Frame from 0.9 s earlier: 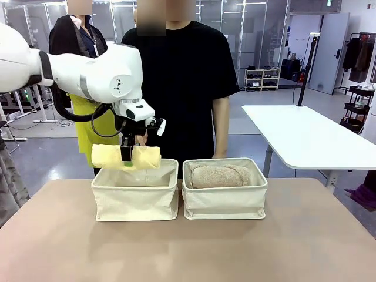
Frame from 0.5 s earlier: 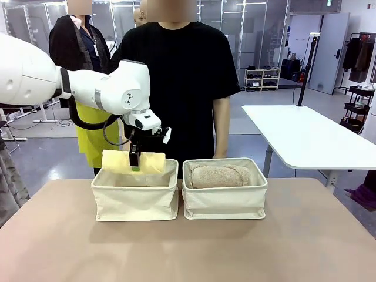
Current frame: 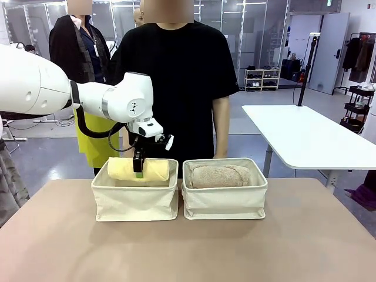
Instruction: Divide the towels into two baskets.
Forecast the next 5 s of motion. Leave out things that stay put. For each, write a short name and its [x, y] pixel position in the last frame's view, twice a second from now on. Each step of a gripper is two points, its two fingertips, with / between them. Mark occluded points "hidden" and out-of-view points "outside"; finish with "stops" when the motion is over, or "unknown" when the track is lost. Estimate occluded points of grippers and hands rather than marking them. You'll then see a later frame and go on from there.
rolled yellow towel: [139, 170] [141, 181] [143, 193] stops
robot's left gripper: [139, 176]/[143, 165] [141, 173]/[145, 161] [143, 171]/[147, 159] [143, 172]/[147, 160] [145, 163]/[149, 151] [125, 142]/[124, 134] [50, 145]/[53, 143] outside outside stops

